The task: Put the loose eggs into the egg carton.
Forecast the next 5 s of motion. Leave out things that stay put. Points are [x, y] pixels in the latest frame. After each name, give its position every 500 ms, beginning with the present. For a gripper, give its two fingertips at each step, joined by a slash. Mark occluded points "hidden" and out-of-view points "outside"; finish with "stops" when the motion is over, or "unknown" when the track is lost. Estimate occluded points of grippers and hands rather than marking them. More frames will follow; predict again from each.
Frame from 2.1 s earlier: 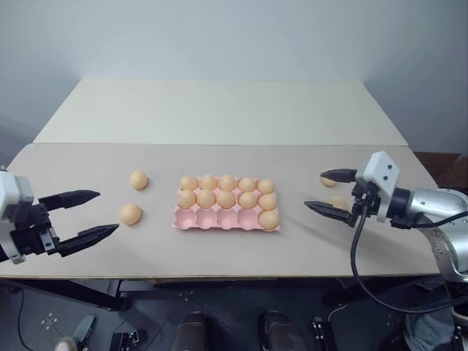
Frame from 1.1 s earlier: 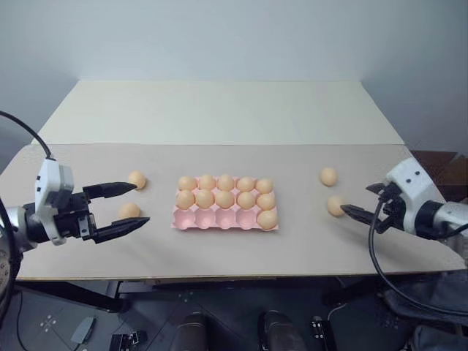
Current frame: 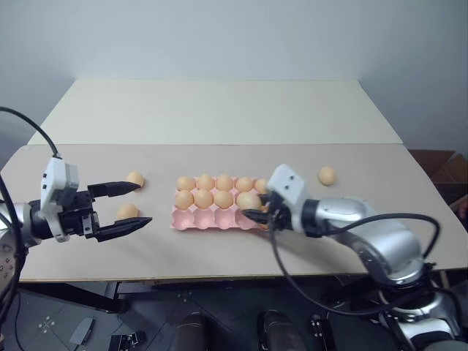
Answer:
brown egg: [249, 203] [246, 217] [245, 217] [243, 217] [243, 217] [243, 217] [244, 217] [244, 217] stops
brown egg: [327, 175] [326, 175] [326, 175] [324, 172] [322, 167] [311, 164] [277, 185] [243, 205] [222, 217] [223, 217] [227, 217]
left gripper: [141, 186]/[153, 219] [143, 184]/[154, 216] [126, 190]/[138, 222] [120, 192]/[133, 223] [122, 191]/[135, 223] [123, 190]/[136, 223] [122, 191]/[134, 223] [121, 191]/[133, 222] [109, 198]/[126, 224] [82, 217]/[110, 227] [108, 205]/[135, 210]
right gripper: [252, 196]/[241, 212] [252, 210]/[235, 222] [329, 195]/[313, 220] [342, 184]/[325, 206] [331, 168]/[316, 183] [320, 156]/[305, 168] [318, 162]/[303, 181] [315, 169]/[302, 193] [331, 183]/[317, 212] [327, 186]/[314, 217] [324, 182]/[311, 215]

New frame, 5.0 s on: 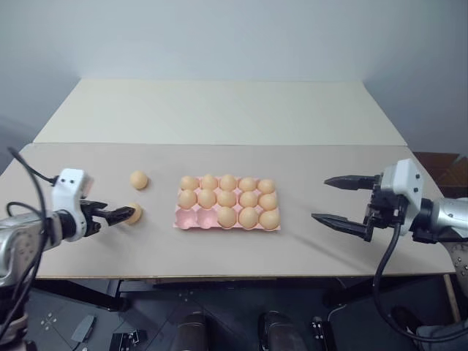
brown egg: [131, 213] [135, 210] [189, 203] [201, 212] [202, 215] [205, 214] stops
brown egg: [139, 180] [137, 180] hidden [137, 180] [134, 182] [139, 180] [139, 180] hidden hidden [173, 207] [184, 214]
left gripper: [108, 205]/[135, 210] [131, 205]/[145, 210] [191, 195]/[200, 209] [193, 189]/[204, 212] [107, 181]/[130, 204] [80, 192]/[110, 207] [115, 179]/[140, 185] [138, 174]/[153, 177] [157, 183]/[166, 192] [178, 192]/[184, 210] [155, 183]/[167, 211]
right gripper: [324, 182]/[311, 215] [321, 179]/[307, 213] [318, 178]/[303, 212] [315, 176]/[298, 209] [314, 176]/[299, 209] [315, 175]/[302, 207] [316, 175]/[303, 208] [318, 178]/[304, 212] [320, 182]/[305, 216] stops

